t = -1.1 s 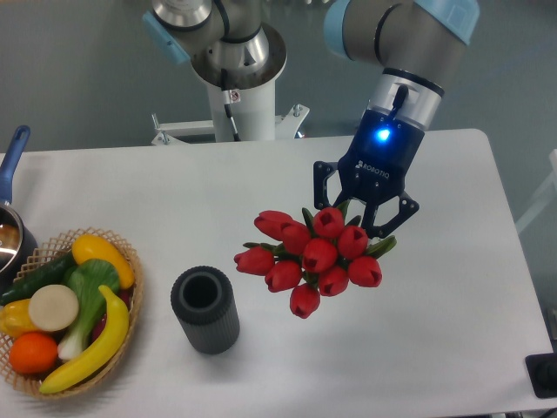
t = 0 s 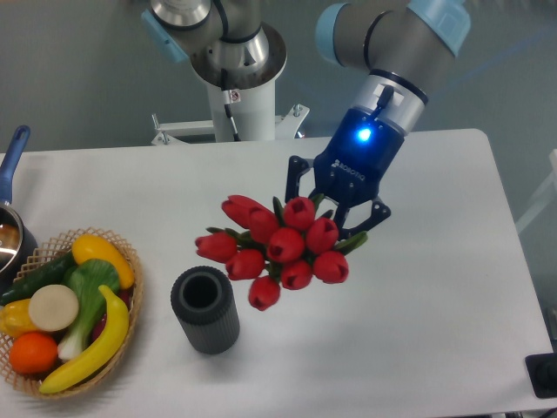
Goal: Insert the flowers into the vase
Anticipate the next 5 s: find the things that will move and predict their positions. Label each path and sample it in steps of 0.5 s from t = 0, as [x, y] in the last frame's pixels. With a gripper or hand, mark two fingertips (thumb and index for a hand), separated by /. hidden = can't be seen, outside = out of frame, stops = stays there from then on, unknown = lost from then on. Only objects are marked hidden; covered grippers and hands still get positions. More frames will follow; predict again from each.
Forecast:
red tulip bouquet: [279, 249] [238, 241] [197, 233] [165, 230] [164, 246] [167, 251] [171, 253] [175, 256] [180, 262] [181, 266] [182, 268]
gripper: [311, 262]/[285, 246] [263, 254]/[240, 232] [211, 251]/[192, 225] [180, 271]/[163, 243] [180, 280]/[164, 253] [183, 283]/[167, 256] [186, 282]/[171, 257] [191, 283]/[176, 259] [194, 290]/[179, 267] [197, 293]/[183, 270] [197, 294]/[183, 272]

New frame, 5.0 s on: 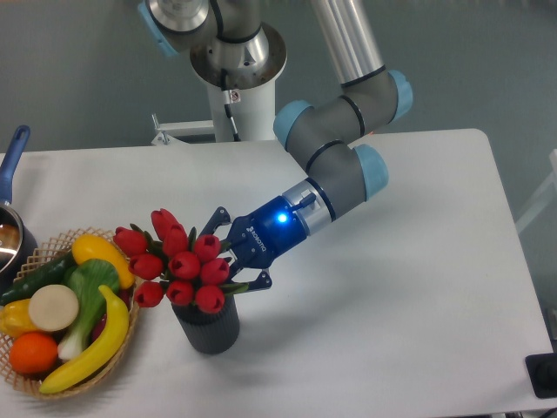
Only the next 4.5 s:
red tulip bouquet: [182, 268] [187, 271] [191, 275] [195, 279] [194, 279] [190, 278] [185, 275] [178, 273] [177, 273] [175, 270]
human hand: outside outside outside outside outside outside outside outside [203, 362]/[263, 331] [191, 351]/[247, 318]
gripper: [197, 294]/[183, 272] [204, 297]/[190, 274] [206, 299]/[190, 274] [207, 300]/[189, 273] [214, 304]/[189, 265] [225, 305]/[193, 257] [237, 300]/[203, 255] [260, 277]/[224, 239] [360, 233]/[309, 208] [400, 200]/[347, 182]

